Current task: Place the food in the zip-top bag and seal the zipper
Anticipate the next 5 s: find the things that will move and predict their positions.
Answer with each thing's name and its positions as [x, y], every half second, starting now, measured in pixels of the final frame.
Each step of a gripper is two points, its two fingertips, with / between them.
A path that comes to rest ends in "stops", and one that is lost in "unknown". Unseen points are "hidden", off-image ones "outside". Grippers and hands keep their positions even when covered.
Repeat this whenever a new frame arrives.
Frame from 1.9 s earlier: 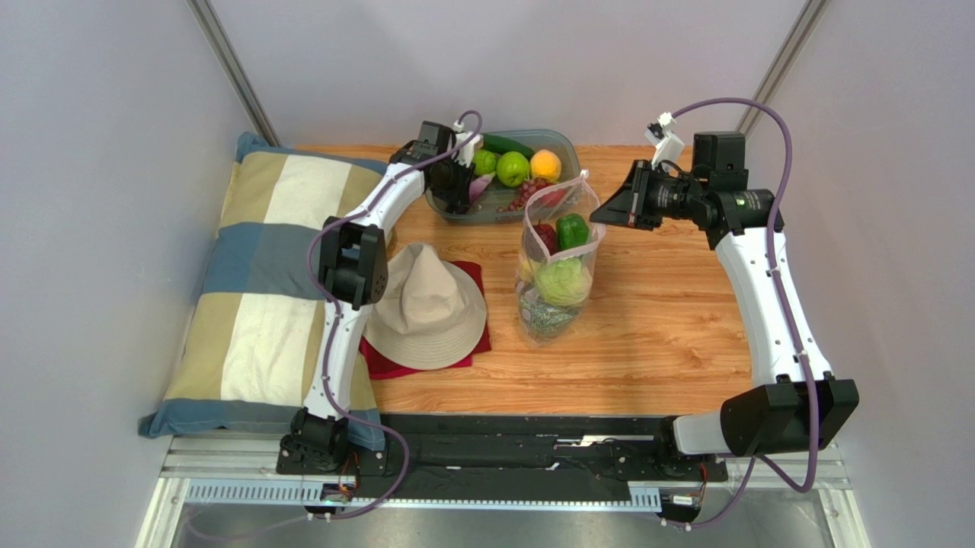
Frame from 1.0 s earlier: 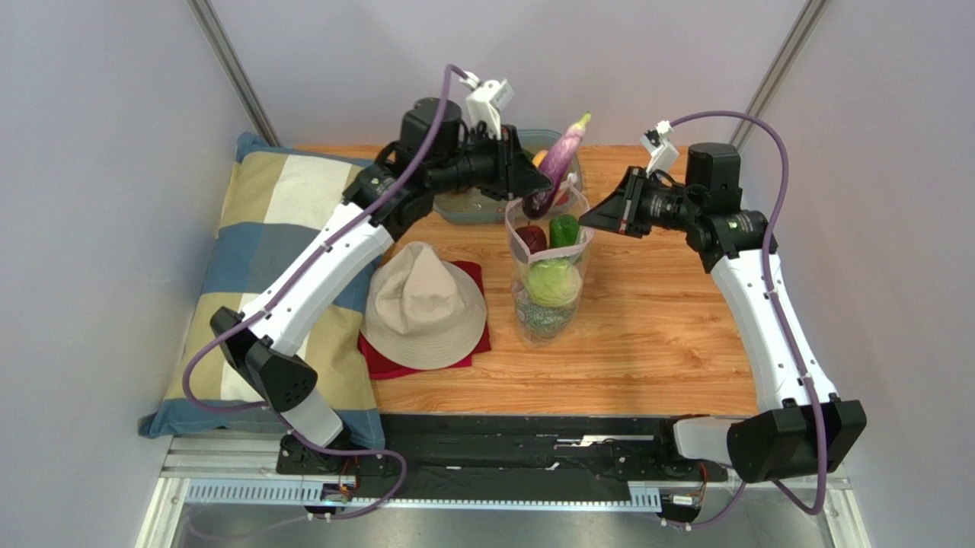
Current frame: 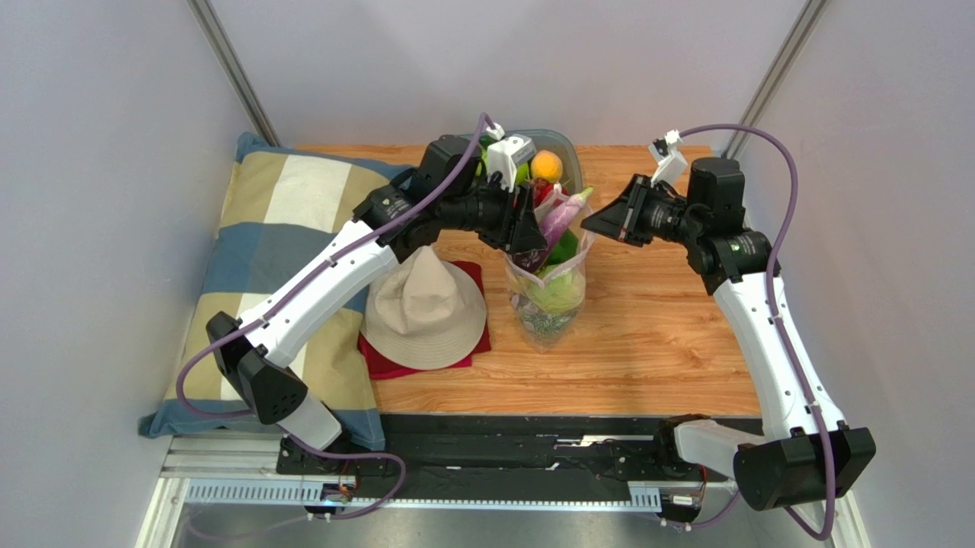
purple eggplant: [553, 228] [551, 226] [550, 236] [550, 259] [540, 277] [547, 278] [548, 277] [547, 287] [545, 285] [546, 282] [551, 289]
clear zip-top bag: [548, 269] [548, 265] [546, 263] [536, 255] [542, 296] [548, 292] [550, 292] [551, 297] stops
pale green cabbage: [556, 289] [553, 286] [545, 285] [521, 277] [549, 312] [553, 318] [553, 315] [553, 321] [546, 319] [544, 314] [548, 320]
green bell pepper: [562, 248] [568, 235] [565, 236] [557, 238] [571, 276] [580, 284] [582, 285] [583, 290] [585, 288] [588, 288] [593, 300]
dark red apple: [529, 256] [529, 241] [527, 242] [531, 245] [518, 273] [527, 274] [530, 270] [533, 274] [536, 268] [541, 263] [549, 271]
robot's left gripper: [532, 236]/[547, 244] [496, 206]/[524, 220] [530, 213]/[530, 213] [552, 227]/[552, 227] [548, 237]/[560, 250] [515, 185]/[542, 204] [542, 210]/[557, 227] [576, 230]/[577, 231] [580, 230]/[580, 230] [591, 241]/[591, 241] [601, 253]/[601, 253]
robot's right gripper: [584, 222]/[584, 222] [584, 223]/[584, 223] [577, 230]/[577, 230] [562, 238]/[562, 238] [558, 250]/[558, 250] [566, 259]/[566, 259] [566, 258]/[566, 258] [564, 263]/[566, 261] [616, 239]/[639, 223] [617, 257]/[630, 229] [605, 259]/[609, 240]

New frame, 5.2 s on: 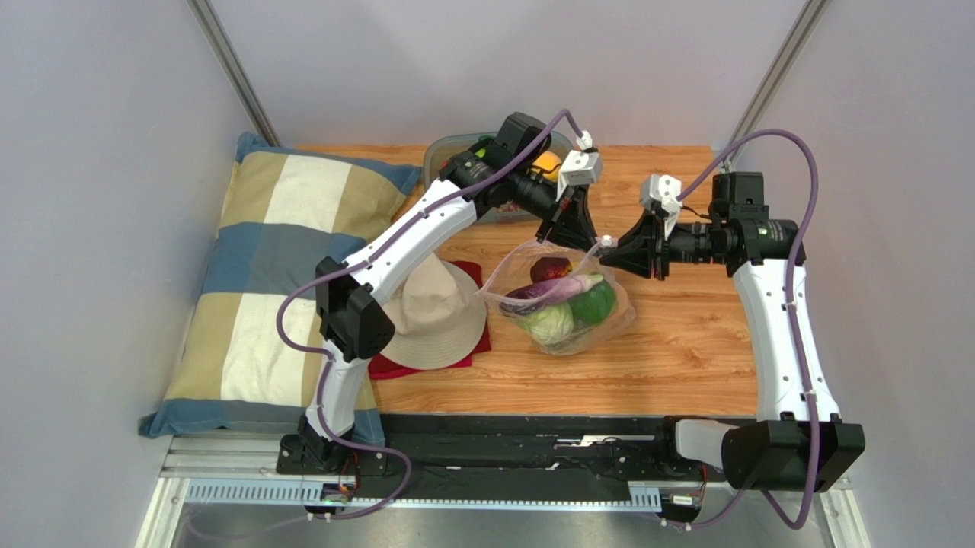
purple eggplant: [551, 289] [551, 289] [551, 289] [551, 289] [551, 288] [554, 286] [556, 282] [562, 277] [567, 272] [572, 249] [569, 235]
clear zip-top bag: [559, 294] [561, 295] [562, 295] [562, 295] [562, 295] [564, 295] [569, 293] [574, 289] [577, 286] [582, 263] [580, 244]
pale green cabbage: [548, 321] [547, 320] [547, 320] [547, 320] [548, 320] [551, 318] [549, 312] [550, 306] [553, 301] [557, 278] [554, 256]
green bell pepper: [593, 303] [594, 307] [594, 308] [594, 307] [595, 305] [597, 303] [598, 301] [601, 298] [604, 294] [606, 273] [600, 256]
dark red apple: [550, 272] [553, 272] [555, 272] [556, 271] [557, 271] [558, 271] [563, 268] [568, 264] [572, 259] [577, 237] [571, 226]
robot's left gripper: [602, 254]/[602, 254] [593, 247]/[592, 251] [593, 252]/[593, 252] [601, 223]/[597, 245] [617, 246]/[616, 254] [603, 254]/[603, 255] [564, 257]/[564, 258] [524, 260]/[524, 261] [498, 263]/[498, 264] [506, 235]/[506, 236] [517, 199]/[518, 200]
robot's right gripper: [600, 259]/[601, 255] [604, 268]/[604, 268] [605, 265]/[605, 265] [605, 263]/[605, 263] [605, 262]/[605, 262] [607, 262]/[607, 262] [618, 254]/[618, 254] [632, 250]/[632, 250] [638, 250]/[638, 250] [644, 230]/[644, 230] [644, 212]/[644, 212]

